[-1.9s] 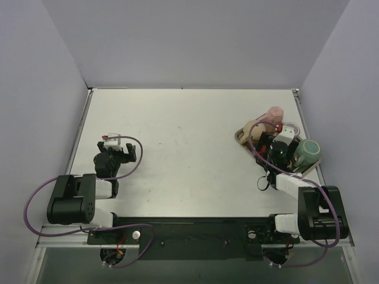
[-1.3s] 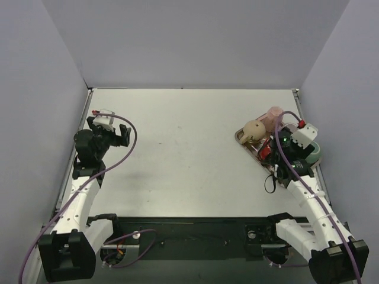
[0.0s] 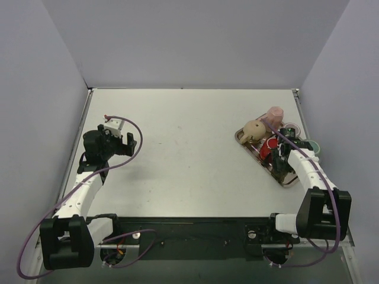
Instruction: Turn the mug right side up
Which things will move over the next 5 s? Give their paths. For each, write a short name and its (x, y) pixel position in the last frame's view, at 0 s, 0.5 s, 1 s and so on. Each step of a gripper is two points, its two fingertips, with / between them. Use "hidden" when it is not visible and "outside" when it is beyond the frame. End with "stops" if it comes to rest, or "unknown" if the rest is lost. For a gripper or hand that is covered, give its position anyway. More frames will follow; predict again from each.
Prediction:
small brown mug: (281, 168) (281, 168) (281, 168) (282, 167) (282, 166) (283, 164) (284, 164) (285, 164) hidden (182, 126) (164, 126)
left gripper: (132, 135)/(100, 126) (132, 135)/(100, 126) (131, 135)/(99, 126) (131, 135)/(99, 126) (131, 135)/(99, 126) (131, 134)/(99, 126) (131, 135)/(100, 126) (139, 137)/(116, 125) (157, 138)/(150, 125) (170, 138)/(169, 127) (164, 136)/(160, 129)
right gripper: (275, 163)/(291, 169) (274, 165)/(288, 173) (271, 165)/(286, 173) (276, 162)/(290, 166) (277, 155)/(293, 159) (277, 155)/(292, 158) (278, 156)/(289, 159) (275, 152)/(281, 154) (241, 140)/(247, 140) (183, 136)/(189, 131) (190, 140)/(194, 127)

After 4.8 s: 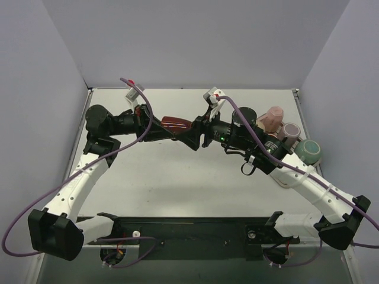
small brown mug: (176, 125) (144, 126) (129, 135) stops
red mug: hidden hidden (266, 148) (266, 148) (266, 148) (266, 144) (256, 124) (206, 112) (176, 110) (154, 120) (132, 143)
left gripper: (175, 137)/(169, 130) (144, 134)/(145, 127) (130, 138)/(129, 134) (137, 148)/(127, 137) (138, 135)/(124, 130) (144, 137)/(131, 132) (161, 139)/(153, 128) (172, 123)/(169, 116) (175, 116)/(173, 112) (159, 126)/(157, 122) (136, 148)/(134, 143)
right gripper: (176, 137)/(183, 133) (214, 144)/(214, 118) (240, 140)/(279, 125) (257, 140)/(278, 142) (256, 149)/(270, 155) (260, 151)/(266, 153) (250, 141)/(255, 142) (201, 132)/(205, 129) (179, 131)/(190, 120) (195, 130)/(213, 116) (221, 133)/(240, 126)

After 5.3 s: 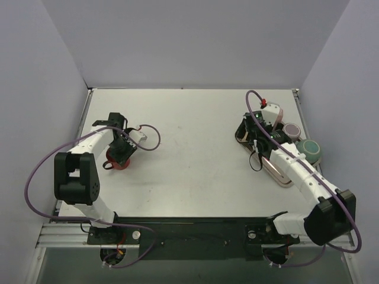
round beige mug: (256, 130) hidden hidden hidden (195, 112) (165, 110) (155, 122) (153, 139) (150, 138) (149, 135) (149, 134)
left gripper: (121, 162)/(119, 157) (123, 159)/(113, 151) (129, 154)/(119, 147) (145, 140)/(137, 131) (160, 127)/(155, 116) (162, 124)/(158, 115) (160, 130)/(158, 125) (156, 146)/(154, 140) (155, 146)/(150, 139) (157, 139)/(146, 131) (159, 135)/(145, 127)
right gripper: (239, 135)/(258, 133) (239, 137)/(248, 134) (239, 139)/(245, 136) (224, 135)/(229, 132) (195, 131)/(200, 127) (171, 131)/(183, 123) (190, 128)/(212, 114) (240, 123)/(268, 119) (265, 132)/(290, 134) (275, 145)/(289, 146) (277, 146)/(285, 147)

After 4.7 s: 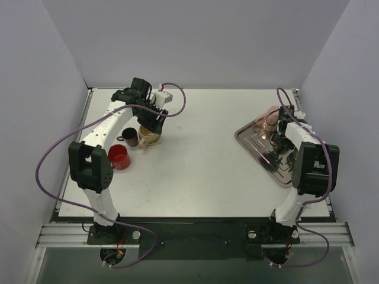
lilac mug: hidden hidden hidden (254, 101) (205, 108) (170, 113) (151, 140) (143, 158) stops
left gripper: (158, 134)/(144, 127) (160, 135)/(146, 127) (163, 137)/(150, 129) (174, 137)/(168, 126) (177, 130)/(174, 121) (171, 125)/(166, 119) (153, 149)/(150, 143) (144, 167)/(141, 161) (147, 167)/(139, 159) (149, 165)/(138, 156) (150, 162)/(139, 154)
right gripper: (276, 149)/(287, 149) (277, 144)/(284, 145) (279, 141)/(285, 143) (252, 125)/(256, 122) (199, 130)/(203, 126) (189, 130)/(201, 118) (215, 131)/(246, 118) (237, 130)/(273, 122) (248, 122)/(277, 119) (253, 117)/(273, 119) (259, 123)/(267, 126)

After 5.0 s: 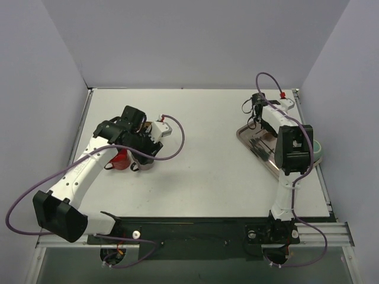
pink faceted mug: hidden (271, 131) (252, 96) (203, 106) (184, 113) (173, 127) (173, 134) (175, 130) stops
round green mug: (307, 151) (307, 151) (307, 151) (307, 151) (307, 151) (307, 151) hidden hidden hidden hidden (242, 106)
left gripper: (150, 162)/(139, 154) (153, 163)/(142, 154) (166, 147)/(157, 136) (180, 129)/(180, 119) (181, 122)/(178, 118) (173, 132)/(172, 127) (177, 140)/(173, 134) (180, 139)/(169, 129) (180, 131)/(167, 124) (183, 134)/(171, 125) (181, 126)/(178, 117)
right gripper: (259, 123)/(267, 126) (263, 130)/(268, 131) (247, 117)/(250, 111) (203, 123)/(208, 121) (182, 131)/(190, 127) (242, 130)/(264, 114) (279, 143)/(323, 143) (292, 157)/(325, 153) (292, 160)/(303, 163) (285, 153)/(291, 155) (234, 129)/(238, 125)

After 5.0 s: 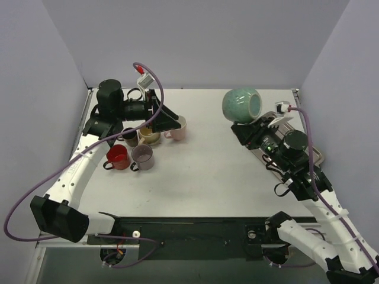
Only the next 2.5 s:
round green mug: (242, 106) (195, 110) (179, 124) (173, 151) (171, 159) (172, 158)
left gripper: (181, 126)/(178, 117) (184, 122)/(183, 116) (181, 134)/(178, 129) (175, 157)/(174, 151) (174, 164)/(169, 158) (175, 159)/(163, 152)
right gripper: (232, 128)/(236, 124) (190, 134)/(196, 129) (201, 137)/(214, 127) (236, 144)/(266, 129) (241, 149)/(286, 139) (247, 151)/(290, 145)

